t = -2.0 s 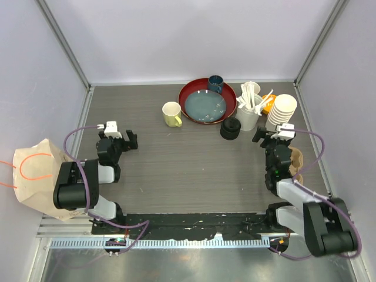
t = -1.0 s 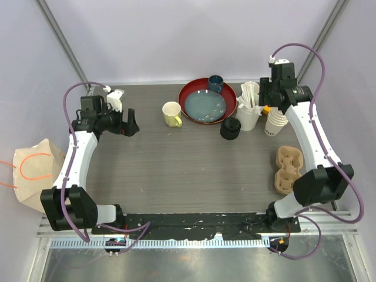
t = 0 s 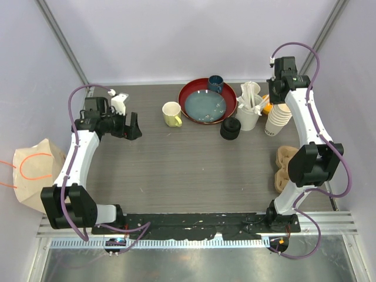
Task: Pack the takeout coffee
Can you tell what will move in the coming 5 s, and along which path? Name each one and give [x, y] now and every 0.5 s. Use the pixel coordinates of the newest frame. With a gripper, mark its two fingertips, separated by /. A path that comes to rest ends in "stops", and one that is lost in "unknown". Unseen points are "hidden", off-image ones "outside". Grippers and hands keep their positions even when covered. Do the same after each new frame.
white paper cup: [283, 108] [284, 106] [289, 82] [221, 115] [174, 140] hidden [173, 142] stops
robot's right gripper: [277, 103]/[277, 103] [280, 100]/[280, 100] [284, 76]/[284, 76] [193, 122]/[193, 122] [171, 144]/[171, 144] [169, 152]/[171, 141] [217, 90]/[232, 81] [270, 99]/[281, 99] [275, 105]/[282, 104] [275, 107]/[278, 107] [276, 107]/[277, 107]

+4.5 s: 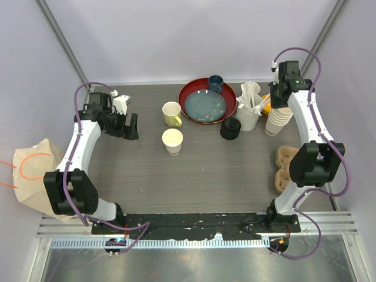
white paper cup: [282, 110] [283, 109] [276, 105] [232, 93] [211, 123] [198, 142] stops
robot's right gripper: [275, 107]/[277, 107] [276, 106]/[277, 106] [283, 94]/[283, 94] [233, 92]/[234, 92] [199, 145]/[199, 145] [194, 147]/[194, 147] [193, 141]/[201, 127] [225, 124]/[230, 118] [226, 129]/[230, 123] [228, 131]/[231, 125] [229, 131]/[230, 128]

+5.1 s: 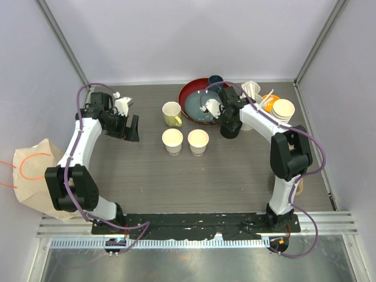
black cup lid: [231, 123] [230, 119] [222, 109] [183, 134] [174, 139] [173, 138] [173, 138] stops
robot's left gripper: [123, 136]/[139, 140] [123, 136]/[139, 140] [123, 136]/[139, 140] [123, 139]/[139, 142] [123, 139]/[139, 142] [123, 139]/[139, 142] [126, 139]/[141, 142] [128, 139]/[143, 142] [130, 140]/[144, 142] [144, 137]/[150, 138] [155, 132]/[160, 132]
robot's right gripper: [229, 129]/[230, 127] [228, 128]/[228, 127] [218, 112]/[219, 111] [168, 137]/[168, 136] [168, 140]/[169, 139] [167, 142]/[168, 141] [167, 141]/[168, 140] [164, 143]/[168, 139] [158, 142]/[165, 135] [170, 132]/[174, 130] [172, 129]/[177, 126]

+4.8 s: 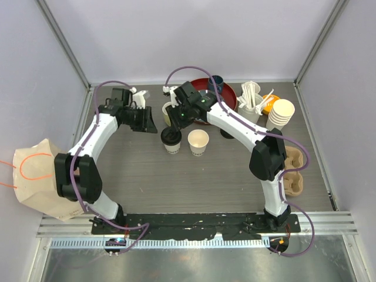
robot's left gripper: [152, 131]/[157, 131] [157, 132]/[162, 132] [161, 135]/[162, 135] [164, 136]/[164, 136] [163, 137]/[163, 137] [157, 138]/[160, 138] [158, 135]/[161, 134] stops
robot's right gripper: [173, 130]/[178, 127] [173, 133]/[178, 130] [173, 135]/[178, 131] [176, 134]/[179, 132] [175, 134]/[178, 132] [170, 137]/[175, 134] [169, 138]/[178, 132] [172, 140]/[178, 136] stops

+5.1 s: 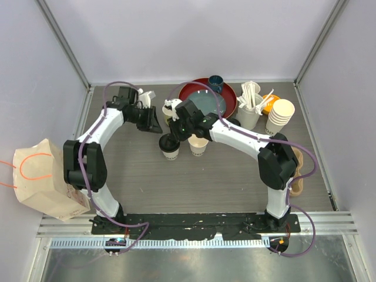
white paper cup: [170, 147] [169, 144] [167, 142] stops
black cup lid: [169, 143] [168, 140] [166, 138] stops
black cup lid: [231, 126] [231, 126] hidden hidden [231, 126] [231, 126] [231, 126] [231, 125] [231, 122] [222, 118] [194, 136]
robot's left gripper: [159, 131]/[162, 131] [148, 123]/[152, 123] [146, 124]/[150, 124] [146, 124]/[150, 124] [145, 126]/[151, 126] [145, 129]/[151, 129] [145, 129]/[151, 129] [145, 130]/[151, 130] [145, 130]/[151, 131] [144, 130]/[151, 130] [142, 125]/[151, 126]
robot's right gripper: [172, 139]/[175, 137] [171, 135]/[174, 133] [170, 131]/[173, 129] [168, 132]/[177, 126] [206, 106]/[214, 102] [222, 129]/[230, 123] [224, 128]/[231, 122] [227, 128]/[228, 127] [225, 126]/[226, 125] [218, 117]/[219, 116] [191, 139]/[191, 138]

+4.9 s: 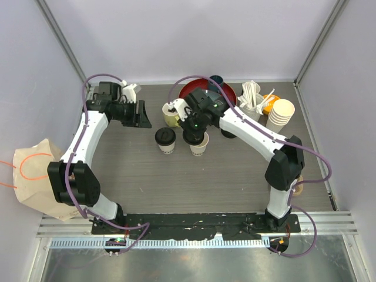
robot's left gripper: [142, 125]/[151, 126] [142, 126]/[151, 126] [142, 126]/[151, 126] [142, 126]/[151, 127] [142, 126]/[151, 127] [142, 126]/[151, 127] [142, 127]/[152, 128] [171, 130]/[175, 131] [185, 133]/[188, 134] [188, 134]/[191, 135] [190, 134]/[191, 135]
robot's right gripper: [190, 138]/[191, 138] [191, 136]/[191, 135] [193, 139]/[194, 139] [194, 142]/[194, 141] [192, 143]/[193, 142] [192, 144]/[195, 140] [188, 142]/[194, 135] [205, 125]/[210, 123] [203, 131]/[209, 129] [203, 133]/[208, 132] [205, 132]/[206, 131]

